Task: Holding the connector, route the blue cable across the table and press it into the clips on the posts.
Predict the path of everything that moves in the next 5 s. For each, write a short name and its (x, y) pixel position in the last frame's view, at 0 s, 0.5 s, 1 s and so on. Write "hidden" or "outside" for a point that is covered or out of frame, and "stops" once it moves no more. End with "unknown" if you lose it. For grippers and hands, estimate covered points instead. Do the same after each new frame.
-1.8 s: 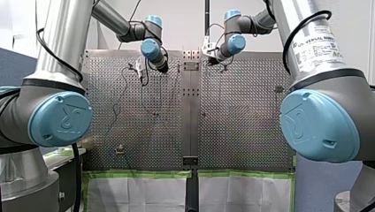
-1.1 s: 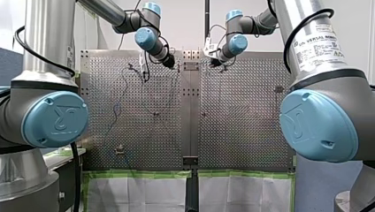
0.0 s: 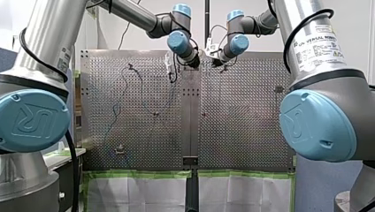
robot's left gripper: (197, 62) (195, 59) (193, 65) (194, 61) (194, 69) (194, 71) (192, 72) (193, 72) (192, 72) (194, 75) (192, 84)
robot's right gripper: (214, 63) (214, 63) (214, 63) (214, 63) (214, 63) (214, 63) (213, 64) (213, 65) (213, 67) (213, 72) (214, 80)

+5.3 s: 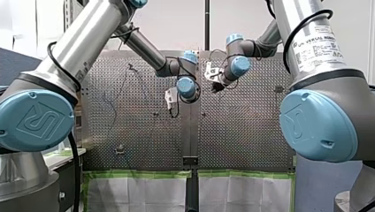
blue cable with connector: (146, 107) (148, 110) (149, 113) (150, 114) (151, 115) (152, 115) (153, 115) (153, 115) stops
robot's left gripper: (192, 95) (191, 110) (190, 119) (192, 123) (194, 114) (193, 116) (191, 117) (192, 116) (201, 107) (215, 103) (218, 113)
robot's right gripper: (214, 88) (217, 98) (219, 110) (223, 114) (225, 113) (229, 114) (232, 111) (235, 110) (240, 110) (243, 110) (246, 111)

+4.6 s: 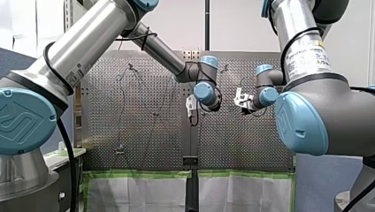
robot's left gripper: (216, 104) (218, 115) (221, 122) (224, 111) (221, 112) (220, 113) (218, 119) (220, 118) (222, 111) (222, 96) (223, 86)
robot's right gripper: (243, 110) (246, 111) (245, 111) (245, 110) (245, 110) (245, 110) (245, 110) (245, 110) (244, 103) (244, 86) (244, 72)

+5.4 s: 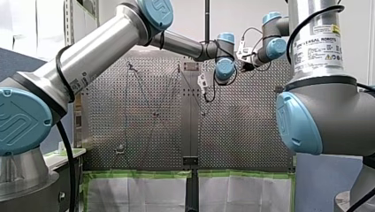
robot's left gripper: (222, 79) (220, 75) (219, 72) (217, 71) (216, 72) (215, 77) (218, 74) (224, 70) (215, 59) (206, 49) (205, 70)

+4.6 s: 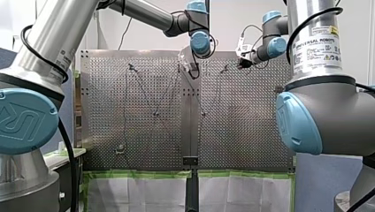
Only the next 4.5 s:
robot's left gripper: (205, 50) (204, 72) (202, 82) (199, 90) (196, 97) (191, 104) (186, 112) (179, 118) (172, 125) (172, 126)

